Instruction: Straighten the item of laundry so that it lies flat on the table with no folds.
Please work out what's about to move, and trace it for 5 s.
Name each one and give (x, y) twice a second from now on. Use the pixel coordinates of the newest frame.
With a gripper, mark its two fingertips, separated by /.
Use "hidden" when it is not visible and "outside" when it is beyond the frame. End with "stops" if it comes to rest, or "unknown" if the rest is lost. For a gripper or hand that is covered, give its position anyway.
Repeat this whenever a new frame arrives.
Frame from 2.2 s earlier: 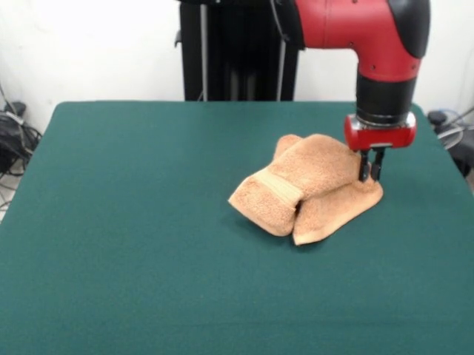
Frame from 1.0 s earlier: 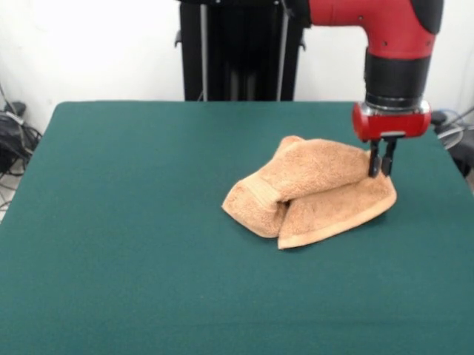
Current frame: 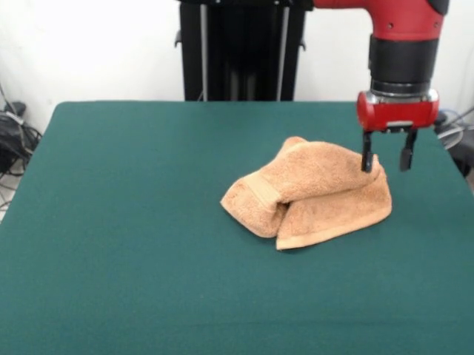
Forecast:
gripper: (402, 170)/(375, 171) (402, 170)/(374, 171) (391, 172)/(363, 173) (347, 177)/(319, 177) (320, 178)/(291, 177) (318, 178)/(291, 178) (304, 177)/(276, 176) (284, 172)/(257, 171) (280, 169)/(253, 168) (287, 175)/(259, 174) (278, 184)/(251, 184)

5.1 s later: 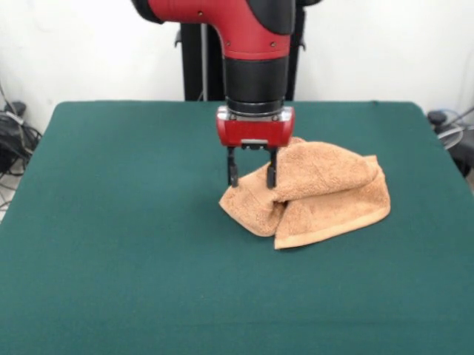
gripper: (270, 186)/(242, 186) (243, 190)/(215, 189) (246, 189)/(219, 189) (261, 192)/(234, 193) (262, 191)/(235, 192) (262, 191)/(235, 192) (260, 189)/(233, 190) (257, 182)/(229, 183) (261, 177)/(234, 179) (267, 178)/(241, 180) (278, 179)/(252, 182)

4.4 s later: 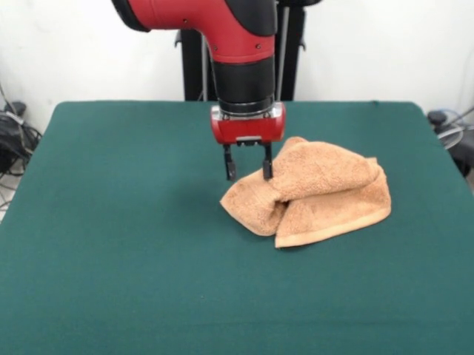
gripper: (266, 178)/(240, 179) (277, 179)/(251, 181) (280, 182)/(254, 185) (280, 183)/(254, 185) (280, 183)/(255, 185) (281, 184)/(256, 186) (277, 186)/(277, 186) (278, 186)/(278, 186) (275, 187)/(275, 187) (256, 178)/(256, 178) (224, 153)/(224, 153)

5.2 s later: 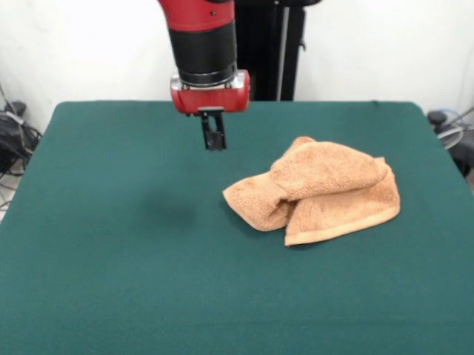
orange towel: (315, 191) (315, 191) (315, 191) (315, 191) (315, 191) (315, 191) (317, 191) (322, 191) stops
gripper: (219, 149)/(219, 149) (241, 150)/(218, 151) (256, 160)/(228, 162) (268, 164)/(241, 167) (274, 171)/(248, 174) (271, 184)/(244, 187) (268, 193)/(241, 195) (285, 192)/(258, 195) (285, 193)/(258, 197) (282, 197)/(255, 201) (287, 201)/(260, 205)

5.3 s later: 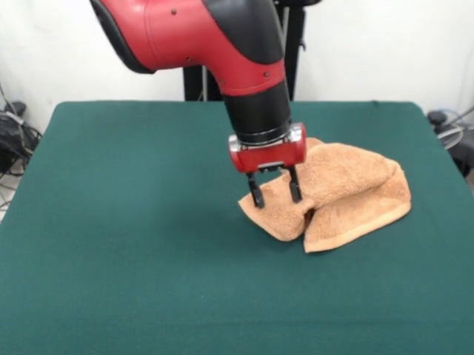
gripper: (295, 200)/(268, 205) (331, 183)/(301, 190) (330, 164)/(298, 170) (303, 172)/(272, 176) (299, 181)/(270, 186) (304, 194)/(276, 198) (314, 200)/(286, 204) (327, 200)/(299, 204) (299, 197)/(271, 197) (258, 190)/(230, 188) (241, 184)/(213, 180)

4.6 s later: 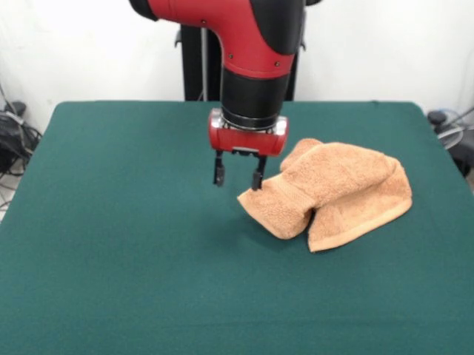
gripper: (253, 188)/(225, 186) (240, 184)/(212, 179) (235, 182)/(207, 177) (242, 177)/(214, 171) (253, 173)/(225, 167) (259, 170)/(231, 163) (261, 173)/(234, 166) (268, 180)/(241, 174) (275, 182)/(250, 176) (286, 184)/(260, 177) (306, 185)/(279, 178)

